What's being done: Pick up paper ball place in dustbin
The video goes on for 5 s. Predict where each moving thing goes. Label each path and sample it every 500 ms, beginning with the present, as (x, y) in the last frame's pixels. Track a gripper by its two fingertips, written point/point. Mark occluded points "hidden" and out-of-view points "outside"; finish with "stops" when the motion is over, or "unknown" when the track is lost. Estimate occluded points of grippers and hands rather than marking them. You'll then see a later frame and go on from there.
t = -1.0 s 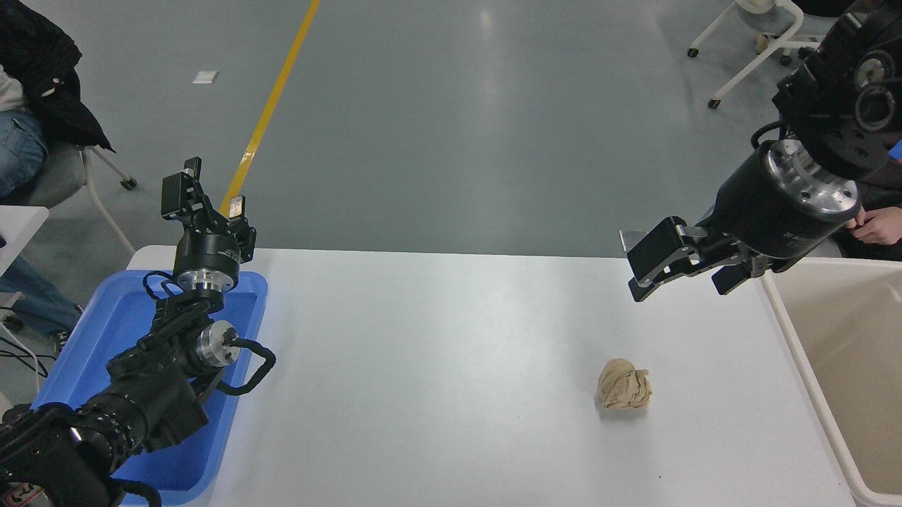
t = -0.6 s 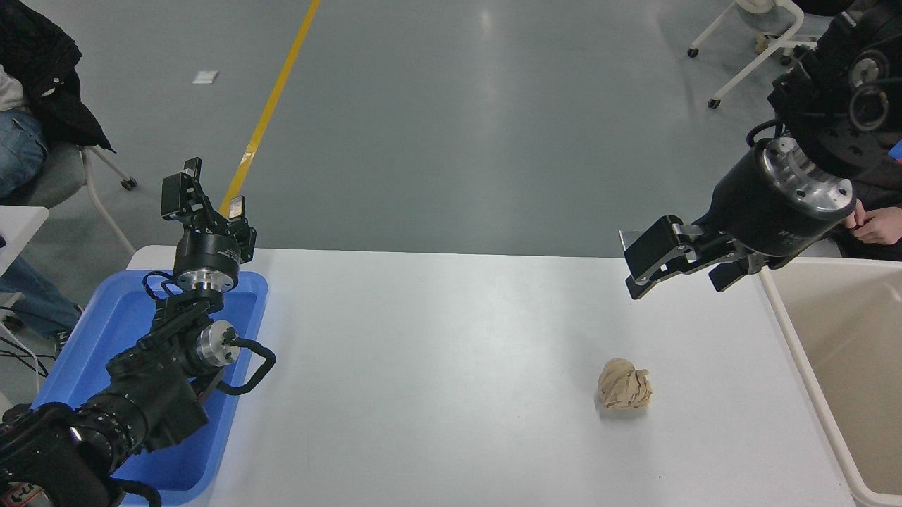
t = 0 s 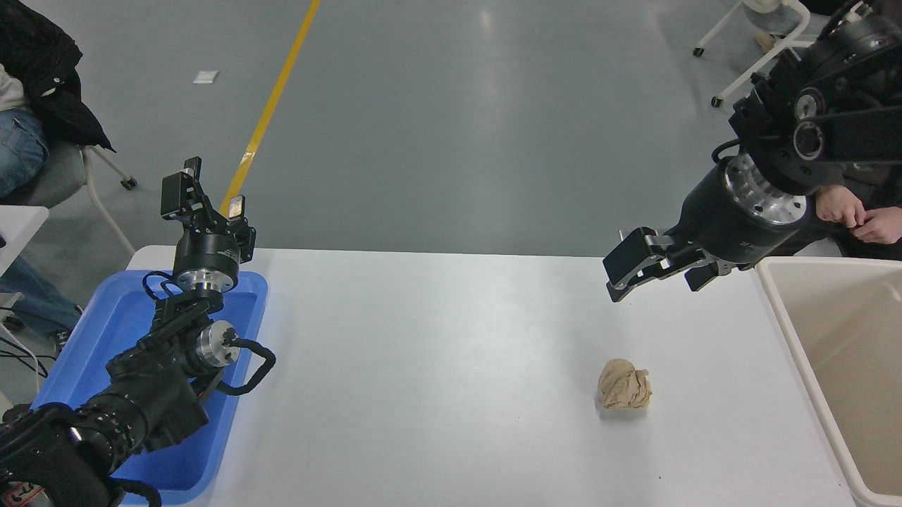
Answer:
crumpled brown paper ball: (624, 386) (624, 386) (624, 386) (624, 386) (624, 386) (619, 394) (663, 360) (723, 298) (764, 258) (824, 251) (899, 255)
robot's right gripper: (620, 291)/(692, 282) (609, 307)/(673, 300) (604, 337)/(659, 329) (602, 365)/(655, 359) (595, 381)/(646, 376) (611, 387)/(616, 387) (644, 355)/(644, 355) (708, 287)/(708, 287) (743, 238)/(743, 238) (810, 236)/(810, 236) outside

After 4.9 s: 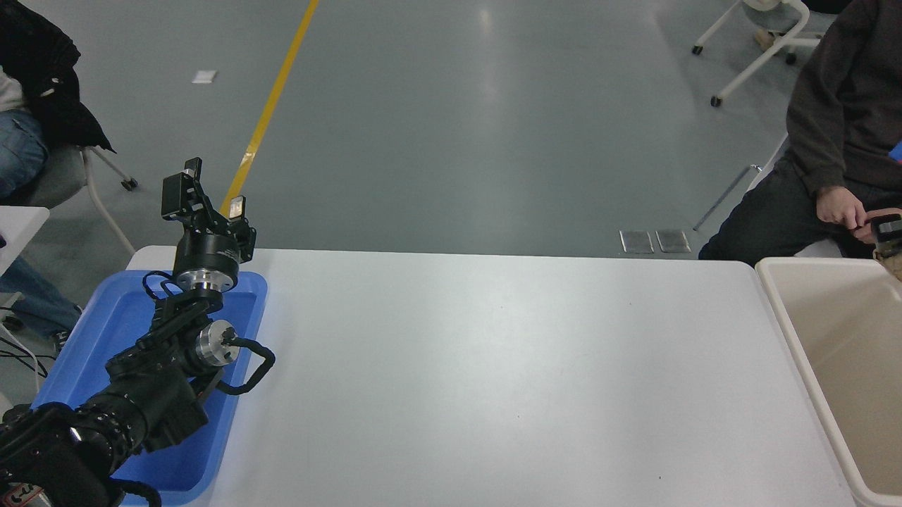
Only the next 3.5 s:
crumpled brown paper ball: (899, 255) hidden (901, 348) (872, 355) (850, 348) hidden hidden hidden
robot's right gripper: outside outside outside (868, 338)/(868, 338) (828, 327)/(894, 345) (831, 303)/(891, 329) (763, 222)/(771, 271) (668, 168)/(643, 218)

